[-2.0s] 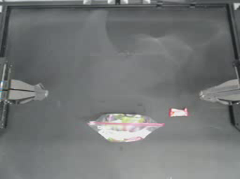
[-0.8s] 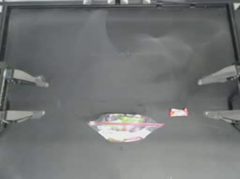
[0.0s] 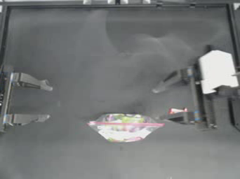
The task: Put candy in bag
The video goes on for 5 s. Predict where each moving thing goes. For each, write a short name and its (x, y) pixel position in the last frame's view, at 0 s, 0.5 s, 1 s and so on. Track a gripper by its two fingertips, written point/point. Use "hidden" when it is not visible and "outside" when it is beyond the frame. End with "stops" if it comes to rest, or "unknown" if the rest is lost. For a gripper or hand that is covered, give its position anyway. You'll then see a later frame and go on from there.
right gripper: (153, 91)/(156, 118) (135, 95)/(135, 115) (121, 105)/(122, 128) (109, 109)/(109, 131) (99, 112)/(100, 132) (94, 114)/(94, 133) (92, 115)/(92, 133) (91, 116)/(92, 132) (91, 118)/(91, 130) (91, 121)/(91, 126) (91, 122)/(91, 124)

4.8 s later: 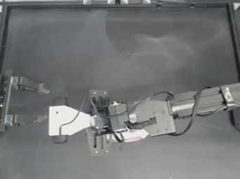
left gripper: (49, 92)/(47, 117) (50, 92)/(48, 117) (50, 93)/(48, 117) (52, 94)/(50, 118) (60, 97)/(58, 121) (78, 105)/(75, 128) (89, 109)/(86, 131) (95, 110)/(93, 131) (97, 112)/(95, 129) (98, 114)/(96, 128) (98, 115)/(96, 127)
right gripper: (91, 122)/(91, 124) (91, 122)/(91, 124) (92, 121)/(92, 123) (92, 120)/(92, 122) (95, 119)/(95, 121) (97, 119)/(97, 121) (98, 118)/(98, 121) (100, 118)/(100, 121) stops

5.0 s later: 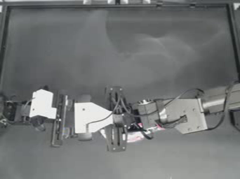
left gripper: (98, 115)/(96, 127) (98, 117)/(97, 125) (98, 118)/(97, 124) (97, 119)/(97, 123) (97, 121)/(97, 123) (97, 122)/(96, 124) (96, 122)/(96, 124) (97, 121)/(96, 123) (97, 119)/(97, 121) stops
right gripper: (101, 118)/(101, 121) (101, 118)/(101, 121) (101, 118)/(101, 121) (101, 118)/(101, 121) (101, 120)/(101, 122) (101, 122)/(101, 124) (102, 122)/(102, 124) (105, 121)/(105, 123) (108, 119)/(108, 122) (114, 119)/(114, 121) (121, 118)/(121, 121)

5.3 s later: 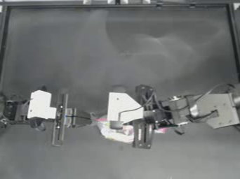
zip bag with pink seal: (127, 127) (127, 127) (127, 127) (127, 126) (128, 126) (128, 126) (128, 126) (128, 125) (129, 125) (128, 119) (126, 111)
left gripper: (97, 118)/(97, 120) (98, 118)/(97, 120) (98, 118)/(97, 120) (98, 118)/(97, 120) (98, 118)/(97, 120) (98, 119)/(98, 120) (98, 119)/(98, 121) (97, 119)/(97, 121) (96, 119)/(96, 121) (95, 113)/(95, 115) (94, 104)/(94, 105)
right gripper: (125, 118)/(125, 120) (135, 118)/(134, 120) (143, 118)/(143, 121) (150, 119)/(150, 121) (158, 120)/(157, 122) (163, 122)/(162, 124) (165, 122)/(165, 124) (165, 119)/(164, 121) (165, 116)/(164, 118) (163, 109)/(163, 112) (161, 102)/(161, 104)

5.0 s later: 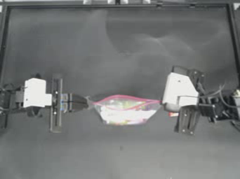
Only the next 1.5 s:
zip bag with pink seal: (126, 110) (125, 107) (123, 104) (122, 102)
left gripper: (94, 103)/(94, 105) (94, 100)/(94, 101) (94, 96)/(94, 98) (94, 94)/(94, 96)
right gripper: (161, 101)/(161, 103) (158, 100)/(158, 102) (155, 99)/(154, 101) (152, 98)/(152, 101)

